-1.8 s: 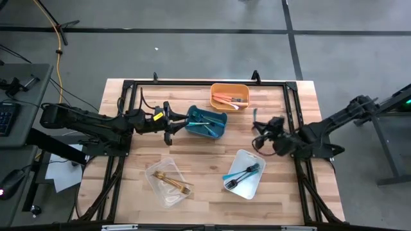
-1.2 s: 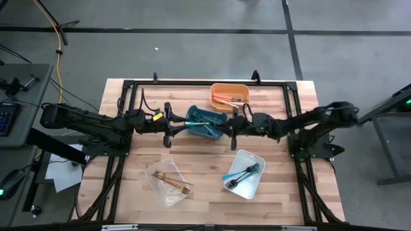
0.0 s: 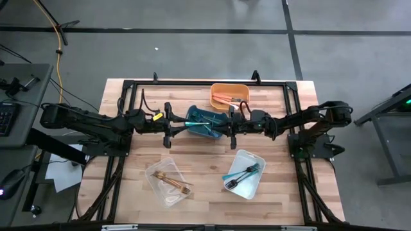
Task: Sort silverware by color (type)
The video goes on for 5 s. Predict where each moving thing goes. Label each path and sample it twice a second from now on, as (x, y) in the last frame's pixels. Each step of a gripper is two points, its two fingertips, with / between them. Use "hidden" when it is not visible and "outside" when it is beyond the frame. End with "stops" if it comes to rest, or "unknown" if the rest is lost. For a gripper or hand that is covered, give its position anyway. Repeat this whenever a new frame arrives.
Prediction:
fork with a teal handle: (213, 128) (215, 133) (234, 160) (241, 175) stops
robot's left gripper: (189, 121)/(190, 126) (189, 121)/(190, 126) (189, 121)/(190, 126) (189, 121)/(190, 126) (190, 122)/(190, 127) (190, 122)/(190, 127) (190, 122)/(190, 127) (188, 121)/(189, 126) (182, 119)/(182, 125) (167, 113)/(168, 118) (166, 128)/(166, 129)
robot's right gripper: (212, 128)/(212, 128) (211, 131)/(211, 131) (234, 157)/(234, 157) (243, 181)/(243, 181) (247, 171)/(247, 171) (245, 172)/(245, 171) (246, 174)/(244, 170) (248, 163)/(247, 157) (246, 143)/(246, 137) (239, 123)/(239, 122) (236, 124)/(236, 124)

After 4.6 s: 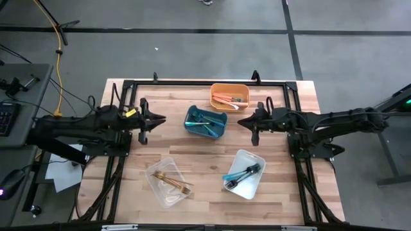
robot's left gripper: (166, 117)/(166, 120) (166, 132)/(166, 132) (167, 134)/(167, 134) (167, 134)/(167, 134) (167, 134)/(167, 134) (167, 134)/(167, 134) (165, 133)/(165, 133) (157, 128)/(157, 128) (161, 132)/(161, 132) stops
robot's right gripper: (238, 122)/(238, 122) (236, 125)/(236, 125) (240, 129)/(240, 129) (253, 124)/(253, 124) (254, 136)/(254, 136) (254, 137)/(254, 137) (254, 143)/(254, 143) (259, 140)/(259, 140) stops

